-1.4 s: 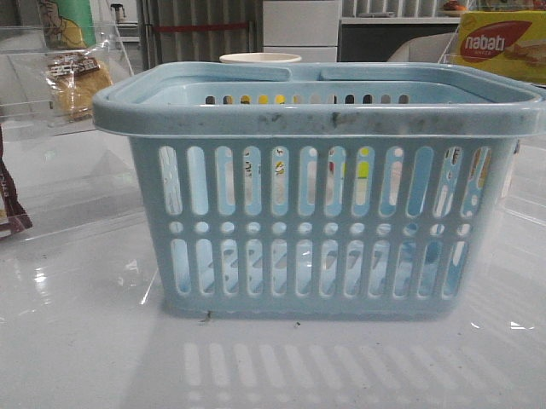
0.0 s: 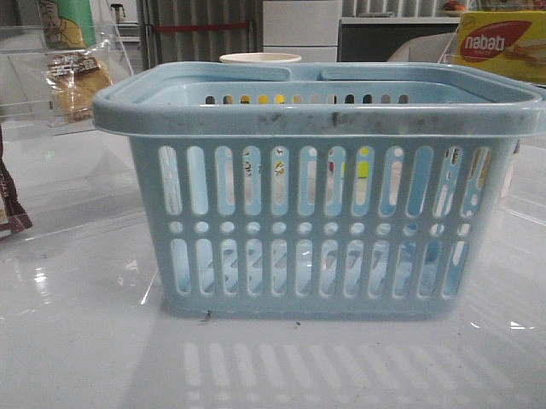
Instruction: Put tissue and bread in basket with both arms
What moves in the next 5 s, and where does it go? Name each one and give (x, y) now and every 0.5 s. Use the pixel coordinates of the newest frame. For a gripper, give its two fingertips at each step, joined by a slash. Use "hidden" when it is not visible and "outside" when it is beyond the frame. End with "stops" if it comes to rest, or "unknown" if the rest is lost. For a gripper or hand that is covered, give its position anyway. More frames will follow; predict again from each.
black tissue pack: hidden hidden hidden hidden hidden hidden hidden hidden hidden (340, 41) (406, 232)
right gripper: outside outside outside outside outside outside outside outside outside (317, 19)/(365, 19) (308, 32)/(368, 31)

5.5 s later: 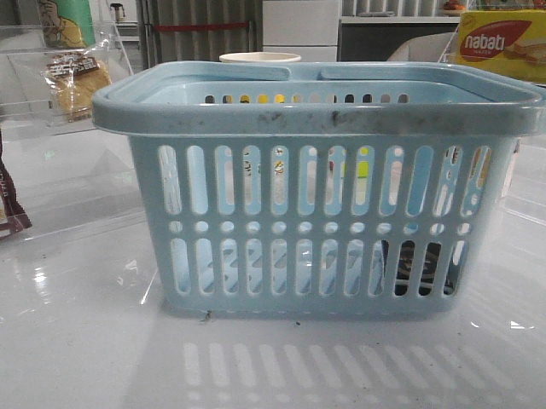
bread in clear wrapper: (78, 83) (78, 83) (78, 83) (78, 83) (78, 83) (82, 80) (70, 22) hidden (254, 41) (247, 159) (243, 222)
left gripper: outside outside (14, 49)/(0, 58) (69, 69)/(7, 78) (92, 93)/(36, 101) (80, 88)/(56, 90) (60, 18)/(46, 17) outside (254, 14)/(237, 12) outside outside

